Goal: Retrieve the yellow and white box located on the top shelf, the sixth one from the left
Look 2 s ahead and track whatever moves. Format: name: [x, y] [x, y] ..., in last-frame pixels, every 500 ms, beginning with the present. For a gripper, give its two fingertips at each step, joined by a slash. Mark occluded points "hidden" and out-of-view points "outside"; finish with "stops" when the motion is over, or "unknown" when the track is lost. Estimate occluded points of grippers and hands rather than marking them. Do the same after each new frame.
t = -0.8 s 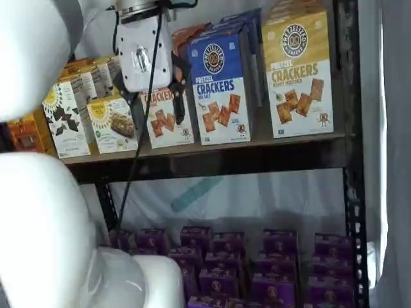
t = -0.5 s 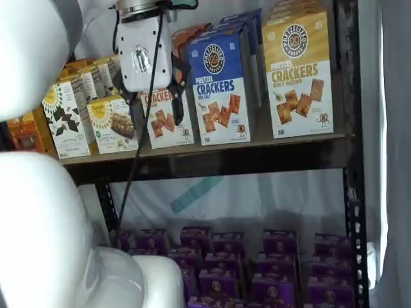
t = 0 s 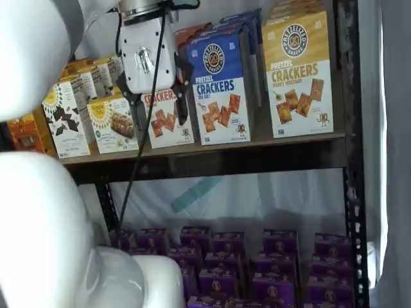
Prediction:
gripper: [145, 126]/[182, 122] [156, 124]/[192, 118] [174, 120]/[210, 111] [193, 111]/[230, 101] [208, 100]/[246, 89]

